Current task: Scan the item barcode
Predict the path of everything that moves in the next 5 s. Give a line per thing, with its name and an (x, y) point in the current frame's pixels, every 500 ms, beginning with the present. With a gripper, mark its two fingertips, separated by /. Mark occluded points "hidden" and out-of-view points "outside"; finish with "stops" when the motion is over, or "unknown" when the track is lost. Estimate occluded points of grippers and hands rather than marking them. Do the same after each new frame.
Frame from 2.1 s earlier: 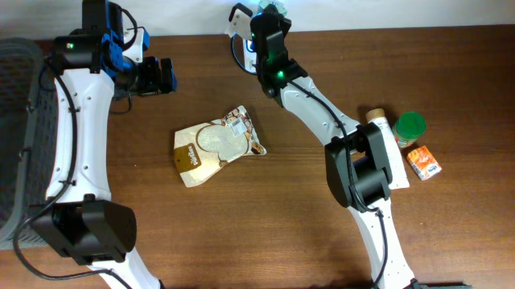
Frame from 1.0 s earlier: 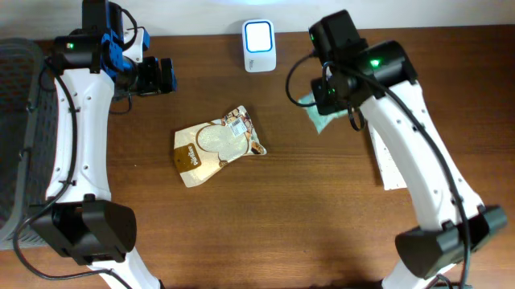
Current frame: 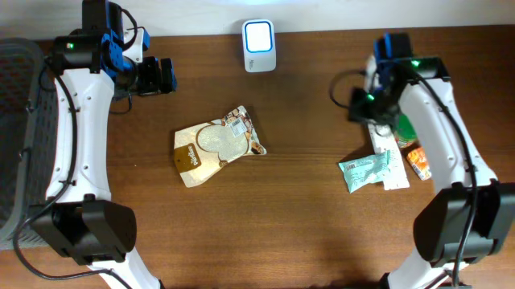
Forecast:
robot's right gripper: (342, 114)/(357, 117) (225, 117)/(238, 118) (207, 142)/(219, 144) (245, 150)/(258, 153) (241, 146)/(253, 149) (246, 125)/(258, 127) (217, 116)/(230, 115) (196, 163)/(210, 163) (238, 143)/(252, 145) (206, 150)/(220, 149) (215, 162)/(231, 161)

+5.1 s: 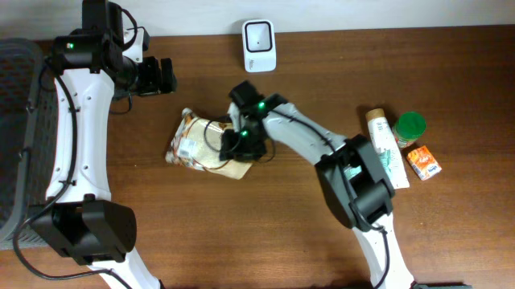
beige and brown food pouch: (211, 146) (226, 149) (226, 149) (226, 149) (227, 149) (230, 149) (231, 150) (214, 153) (216, 152) (249, 116) (278, 72)
robot's left gripper: (135, 89)/(176, 83) (135, 89)/(176, 83) (135, 89)/(176, 83) (181, 117)/(181, 117) (194, 149)/(194, 149) (197, 147)/(197, 147) (197, 144)/(197, 144) (190, 142)/(190, 142) (189, 144)/(189, 144) (140, 124)/(163, 115) (129, 127)/(163, 114)
robot's right gripper: (224, 154)/(239, 155) (243, 140)/(258, 141) (285, 110)/(299, 109) (274, 115)/(288, 113) (264, 116)/(278, 114) (259, 124)/(272, 123) (243, 132)/(255, 133) (217, 148)/(224, 148) (225, 146)/(225, 146) (261, 110)/(262, 110) (293, 74)/(294, 74)

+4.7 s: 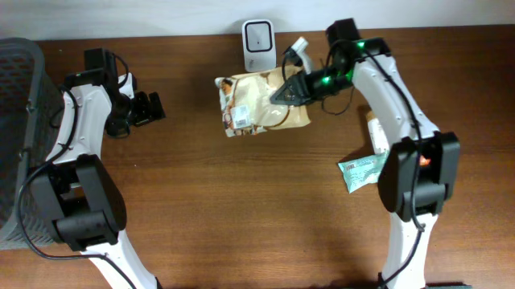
beige and brown food pouch: (262, 101) (289, 53) hidden (270, 21) (260, 20) (249, 24) (246, 33) (251, 39) hidden hidden hidden
robot's right gripper: (275, 99)/(275, 99) (301, 52)/(301, 52) (286, 12)/(287, 12) (274, 16)/(274, 15) (263, 3)/(263, 2) (259, 16)/(259, 15) (251, 23)/(251, 23) (257, 35)/(257, 35) (263, 7)/(263, 7) (295, 33)/(295, 33) (405, 98)/(405, 98)

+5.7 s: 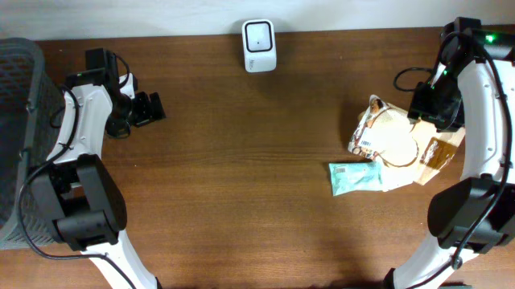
teal packet: (356, 177) (336, 190) stops
beige and brown food pouch: (405, 143) (369, 163) stops
robot's left gripper: (129, 127)/(162, 114) (129, 127)/(162, 114) (129, 127)/(162, 114) (129, 127)/(162, 114) (129, 127)/(162, 114) (129, 127)/(162, 114) (129, 127)/(162, 114) (129, 127)/(162, 114) (129, 127)/(162, 114) (146, 124)/(180, 114) (153, 95)/(194, 90)
robot's right gripper: (413, 125)/(435, 132) (398, 110)/(433, 117) (382, 140)/(438, 133) (384, 131)/(441, 124) (366, 145)/(416, 136) (353, 174)/(397, 167) (350, 179)/(392, 172) stops

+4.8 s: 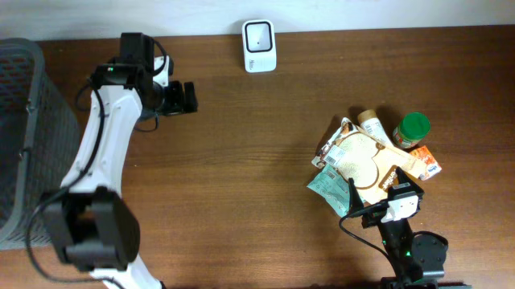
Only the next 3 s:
robot's left gripper: (158, 108)/(196, 102) (141, 98)/(187, 95) (110, 152)/(158, 145) (118, 178)/(164, 175) (120, 184)/(166, 184) stops

